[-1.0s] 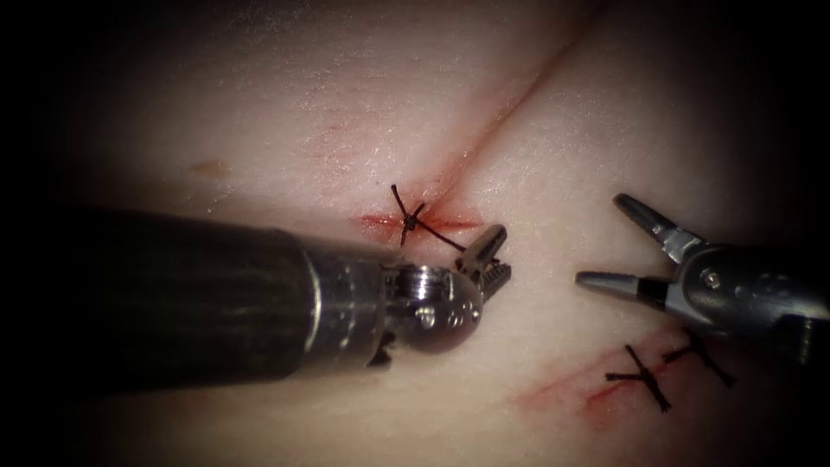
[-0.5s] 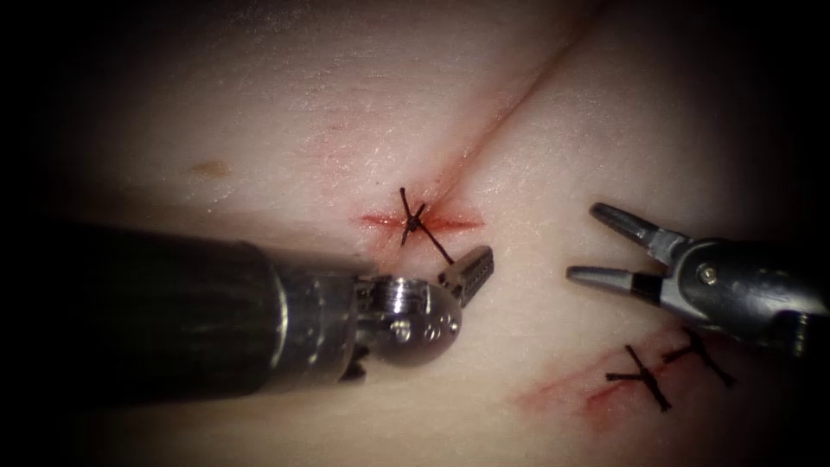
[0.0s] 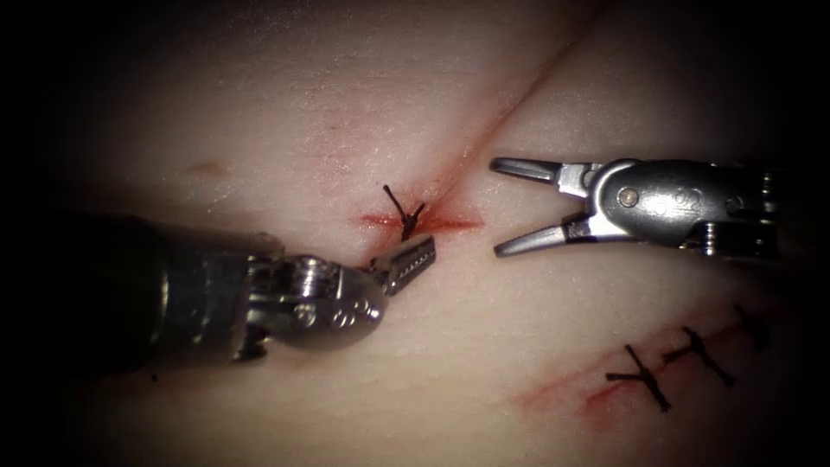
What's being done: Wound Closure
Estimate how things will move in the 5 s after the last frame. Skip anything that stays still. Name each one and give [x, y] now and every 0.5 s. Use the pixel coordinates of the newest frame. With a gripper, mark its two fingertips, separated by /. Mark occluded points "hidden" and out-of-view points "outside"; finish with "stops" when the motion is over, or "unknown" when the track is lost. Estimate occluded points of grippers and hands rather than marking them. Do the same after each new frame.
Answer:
black suture thread piece: [403, 258] [386, 259] [385, 269] [396, 275] [392, 277] [388, 279] [280, 197] [268, 171] [209, 145] [137, 114] [133, 88]
left gripper: [431, 239]/[434, 253] [409, 241]/[411, 256] [414, 253]/[416, 267] [432, 263]/[434, 278] [424, 269]/[425, 281] [416, 274]/[416, 285] [307, 193]/[307, 208] [296, 163]/[296, 176] [224, 142]/[221, 218] [156, 110]/[152, 207] [152, 82]/[154, 184]
right gripper: [492, 165]/[495, 250] [405, 184]/[419, 266] [358, 205]/[376, 280] [327, 221]/[355, 288] [328, 239]/[345, 278] [329, 258]/[335, 267] [438, 210]/[445, 300] [512, 217]/[514, 309] [515, 224]/[514, 315] [528, 229]/[528, 320] [534, 233]/[532, 325]

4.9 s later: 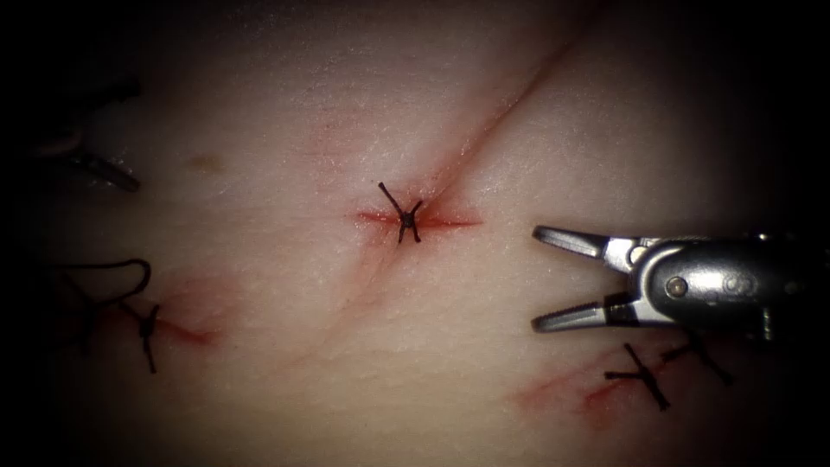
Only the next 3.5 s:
black suture thread piece: [119, 92] [188, 72] [255, 72] [252, 88] [248, 97] [254, 94] [261, 92] [265, 91]
left gripper: [139, 87]/[137, 187] [203, 64]/[219, 173] [268, 63]/[289, 182] [235, 89]/[239, 214] [205, 108]/[198, 237] [220, 117]/[211, 244] [234, 127]/[223, 250] [243, 132]/[231, 254]
right gripper: [534, 232]/[533, 324] [532, 237]/[530, 328] [528, 243]/[525, 334] [522, 245]/[519, 336] [519, 240]/[516, 331] [528, 208]/[522, 299] [537, 175]/[527, 268] [542, 156]/[530, 249]

